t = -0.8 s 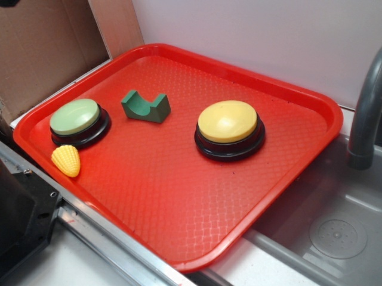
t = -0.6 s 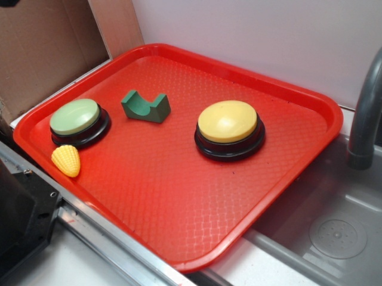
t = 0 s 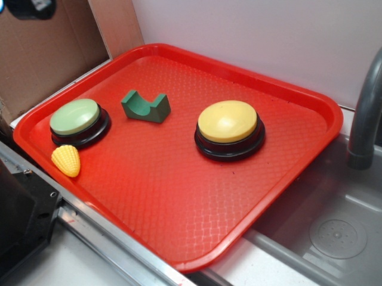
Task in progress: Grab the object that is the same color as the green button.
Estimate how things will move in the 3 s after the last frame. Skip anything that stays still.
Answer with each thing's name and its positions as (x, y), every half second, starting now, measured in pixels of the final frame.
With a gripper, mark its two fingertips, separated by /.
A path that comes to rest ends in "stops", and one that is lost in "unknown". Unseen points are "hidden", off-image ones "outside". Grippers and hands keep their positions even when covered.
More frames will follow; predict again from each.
green arch block: (146, 108) (146, 108) (146, 108) (146, 108) (146, 107) (146, 104) (146, 97)
robot's right gripper: (3, 11)/(46, 13) (71, 47)/(122, 31) (118, 81)/(161, 61) (140, 105)/(176, 85) (144, 122)/(179, 102) (144, 123)/(173, 107) (139, 100)/(170, 89)

